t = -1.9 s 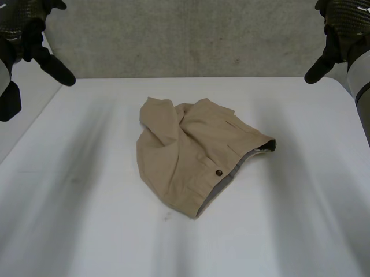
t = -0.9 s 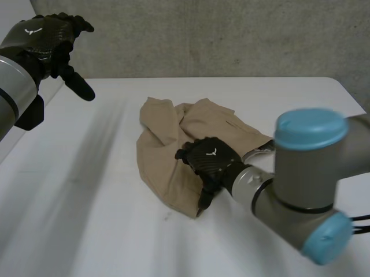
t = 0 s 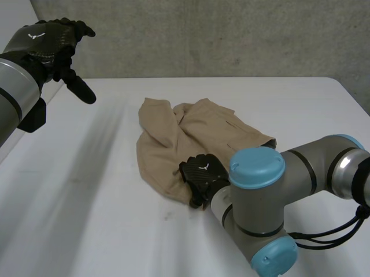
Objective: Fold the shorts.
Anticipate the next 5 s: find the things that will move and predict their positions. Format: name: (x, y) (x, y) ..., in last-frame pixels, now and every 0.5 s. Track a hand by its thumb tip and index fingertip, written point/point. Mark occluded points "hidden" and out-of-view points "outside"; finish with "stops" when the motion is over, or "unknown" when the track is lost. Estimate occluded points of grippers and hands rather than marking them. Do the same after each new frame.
khaki shorts: (196, 151) (204, 147) (218, 149) (221, 154) (192, 149) (191, 154) (191, 159) (190, 164) (189, 165) stops
left robot hand: (92, 100)/(93, 34) (112, 139)/(124, 87) (133, 164)/(148, 126) (133, 156)/(143, 130) (98, 132)/(109, 110) (108, 160)/(117, 138) (118, 188)/(126, 167) (127, 216)/(135, 195) (126, 202)/(133, 178) (125, 189)/(132, 160) (121, 195)/(127, 170)
right robot hand: (194, 205)/(185, 180) (216, 172)/(201, 140) (246, 145)/(228, 111) (277, 127)/(262, 100) (294, 111)/(277, 91) (286, 136)/(271, 117) (277, 161)/(264, 142) (269, 186)/(258, 167) (267, 191)/(255, 172) (265, 196)/(252, 176) (265, 197)/(251, 177)

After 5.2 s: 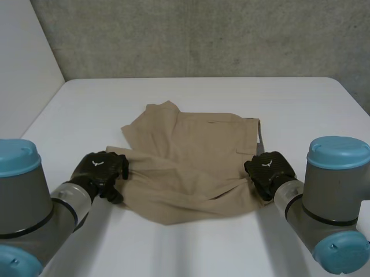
khaki shorts: (187, 167) (186, 162) (184, 110) (195, 72) (173, 49) (190, 153) (185, 191) (184, 191) (184, 189) (183, 187) (182, 185)
left robot hand: (119, 200)/(125, 177) (111, 184)/(119, 166) (40, 65)/(43, 49) (65, 0)/(72, 0) (74, 68)/(81, 58) (106, 208)/(115, 184) (103, 239)/(125, 187) (146, 153)/(162, 124) (117, 151)/(130, 131) (118, 154)/(131, 136) (119, 156)/(132, 141)
right robot hand: (265, 197)/(251, 177) (267, 186)/(254, 164) (317, 92)/(297, 58) (297, 25)/(290, 3) (277, 91)/(265, 66) (269, 185)/(255, 166) (282, 224)/(267, 207) (279, 222)/(263, 202) stops

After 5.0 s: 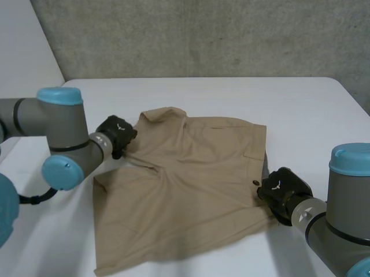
left robot hand: (119, 156)/(132, 141) (114, 142)/(134, 112) (127, 147)/(142, 124) (123, 152)/(134, 138) (101, 154)/(114, 127) (87, 169)/(102, 128) (107, 233)/(124, 182) (119, 270)/(137, 212) (120, 272)/(137, 217) (122, 274)/(137, 229) (122, 261)/(136, 220)
right robot hand: (280, 221)/(264, 200) (279, 223)/(262, 201) (279, 224)/(262, 202) (279, 224)/(262, 203) (279, 218)/(261, 196) (278, 213)/(259, 190) (276, 212)/(252, 181) (282, 224)/(255, 190) (267, 222)/(248, 200) (261, 201)/(251, 181) (261, 202)/(250, 181)

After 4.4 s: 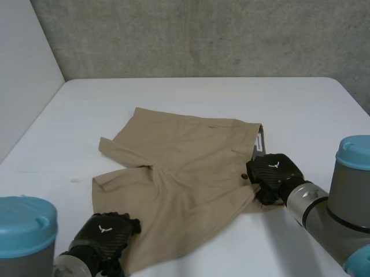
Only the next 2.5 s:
left robot hand: (121, 276)/(138, 231) (122, 264)/(136, 222) (123, 250)/(135, 213) (126, 250)/(137, 215) (132, 268)/(145, 235) (135, 274)/(149, 242)

